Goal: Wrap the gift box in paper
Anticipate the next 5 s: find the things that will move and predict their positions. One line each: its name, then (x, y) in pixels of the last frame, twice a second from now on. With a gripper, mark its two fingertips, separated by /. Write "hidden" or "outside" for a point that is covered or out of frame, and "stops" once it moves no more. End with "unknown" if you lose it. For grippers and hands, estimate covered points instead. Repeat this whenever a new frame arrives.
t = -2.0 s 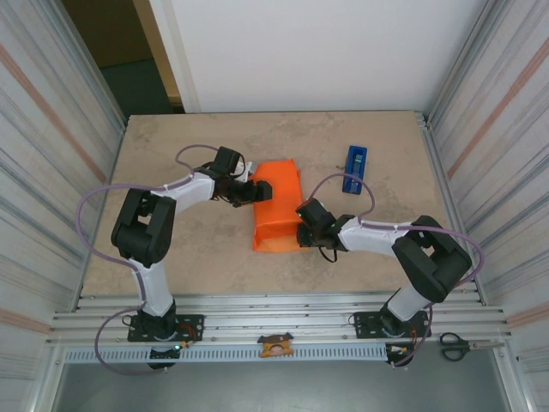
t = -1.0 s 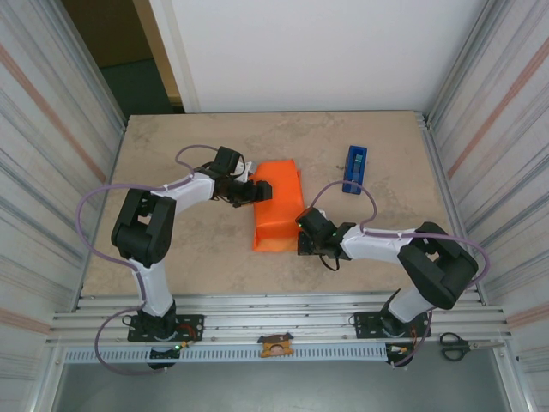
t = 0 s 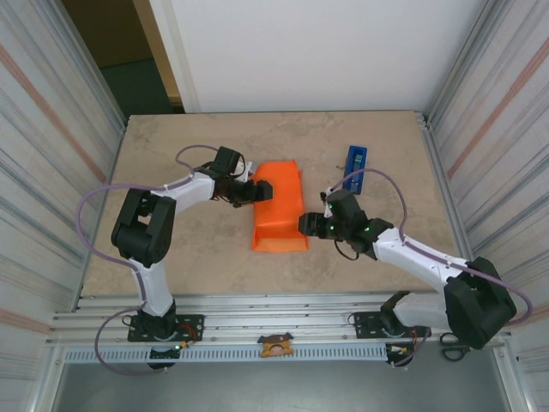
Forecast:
robot's left gripper: (255, 201)/(272, 197) (251, 192)/(271, 189) (246, 227)/(267, 230) (249, 234)/(263, 237) (256, 235)/(262, 236) (257, 236)/(259, 236) (255, 241)/(255, 241) (254, 244)/(255, 244) (252, 246)/(254, 246) (244, 239)/(264, 242) (240, 210)/(262, 207)
robot's right gripper: (300, 223)/(316, 223) (289, 198)/(308, 204) (286, 204)/(305, 210) (285, 204)/(305, 210) (285, 204)/(304, 210) (285, 204)/(304, 210) (285, 204)/(303, 210) (284, 204)/(303, 210) (284, 204)/(303, 210) (284, 204)/(303, 210) (283, 199)/(304, 206)

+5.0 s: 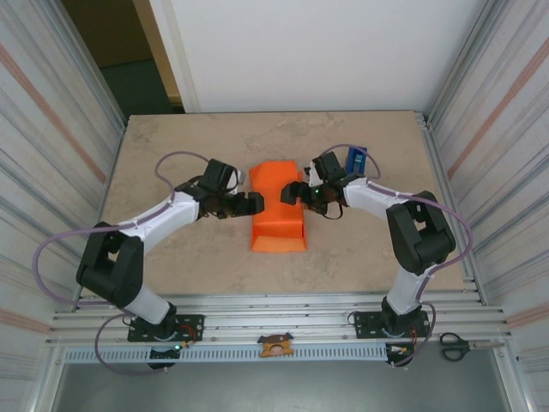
robot's left gripper: (240, 210)/(262, 207) (249, 203)/(267, 197) (247, 202)/(266, 196) (252, 194)/(272, 198) (266, 198)/(285, 218) (269, 202)/(286, 225) stops
robot's right gripper: (283, 199)/(304, 206) (280, 186)/(294, 193) (297, 184)/(313, 191) (316, 224)/(325, 229) (311, 225)/(315, 228) (309, 226)/(313, 228) (309, 226)/(312, 228) (302, 224)/(303, 225) (297, 224)/(298, 225) stops

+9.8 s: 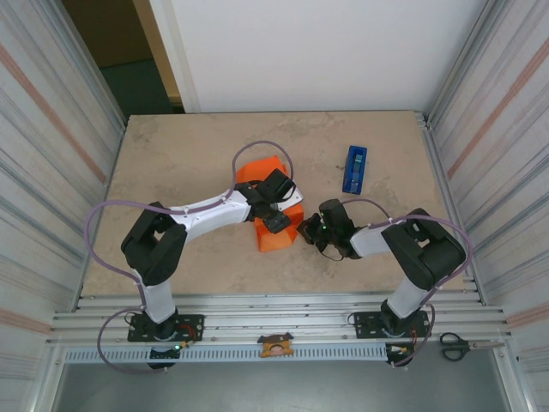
robot's left gripper: (270, 203)/(282, 222) (270, 203)/(282, 222) (270, 203)/(282, 222) (271, 203)/(284, 223) (270, 193)/(289, 213) (232, 200)/(253, 193) (247, 194)/(264, 186) (239, 200)/(250, 195) (230, 224)/(235, 221) (235, 233)/(238, 232) (244, 239)/(247, 237)
robot's right gripper: (297, 229)/(297, 229) (292, 235)/(292, 236) (291, 238)/(291, 238) (319, 220)/(319, 220) (310, 202)/(316, 209) (290, 187)/(300, 198) (284, 199)/(294, 210) (285, 193)/(300, 202) (279, 200)/(298, 207) stops

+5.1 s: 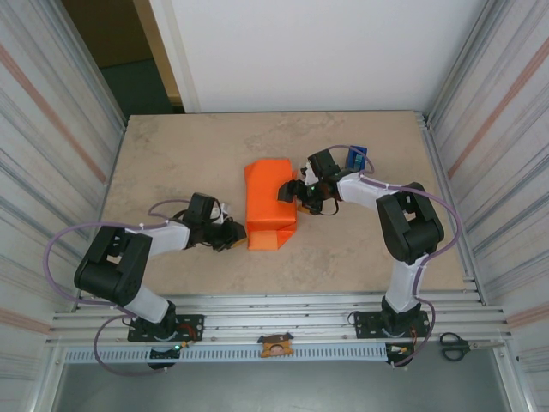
robot's left gripper: (245, 238)/(248, 236) (249, 234)/(251, 233) (254, 233)/(254, 232) (262, 230)/(263, 230) (255, 221)/(255, 221) (249, 234)/(250, 233) (256, 229)/(257, 228) (256, 229)/(257, 229) (258, 231)/(258, 231) stops

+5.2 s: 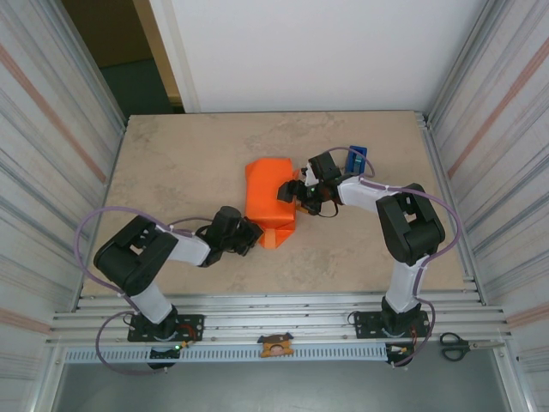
robot's left gripper: (263, 232)/(263, 232) (262, 231)/(263, 231) (265, 235)/(265, 234) (265, 237)/(265, 237) (258, 233)/(258, 233) (255, 230)/(256, 230) (256, 232)/(256, 232) (237, 201)/(248, 193) (245, 205)/(257, 194) (254, 215)/(265, 206) (253, 213)/(265, 203)
robot's right gripper: (278, 199)/(296, 207) (278, 199)/(295, 207) (279, 199)/(296, 208) (279, 199)/(296, 208) (279, 199)/(296, 208) (279, 199)/(296, 208) (279, 199)/(296, 208) (278, 197)/(296, 206) (278, 191)/(296, 200) (280, 189)/(297, 197) (310, 185)/(325, 193)

